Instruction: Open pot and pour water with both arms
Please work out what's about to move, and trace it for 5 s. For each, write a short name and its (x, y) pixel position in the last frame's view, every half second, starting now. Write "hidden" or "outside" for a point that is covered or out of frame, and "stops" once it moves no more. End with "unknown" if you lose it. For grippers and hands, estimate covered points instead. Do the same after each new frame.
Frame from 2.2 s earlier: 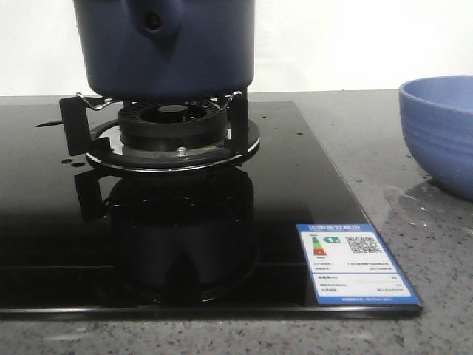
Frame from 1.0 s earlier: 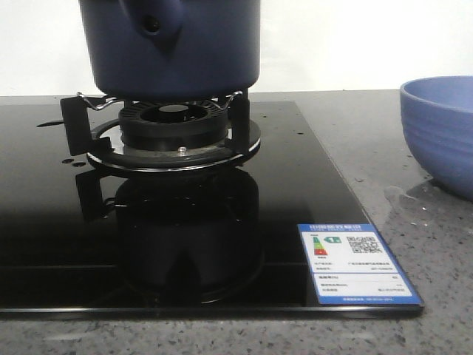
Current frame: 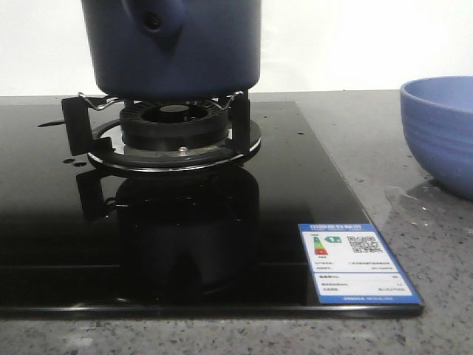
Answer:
light blue bowl: (443, 132) (443, 132) (443, 132) (442, 123) (440, 67) hidden hidden hidden hidden hidden hidden

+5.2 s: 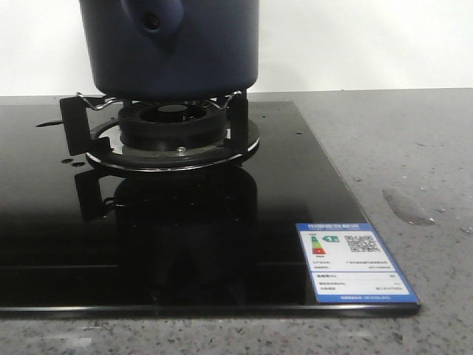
light blue bowl: hidden hidden hidden hidden hidden (455, 54) (457, 108) (457, 119) stops

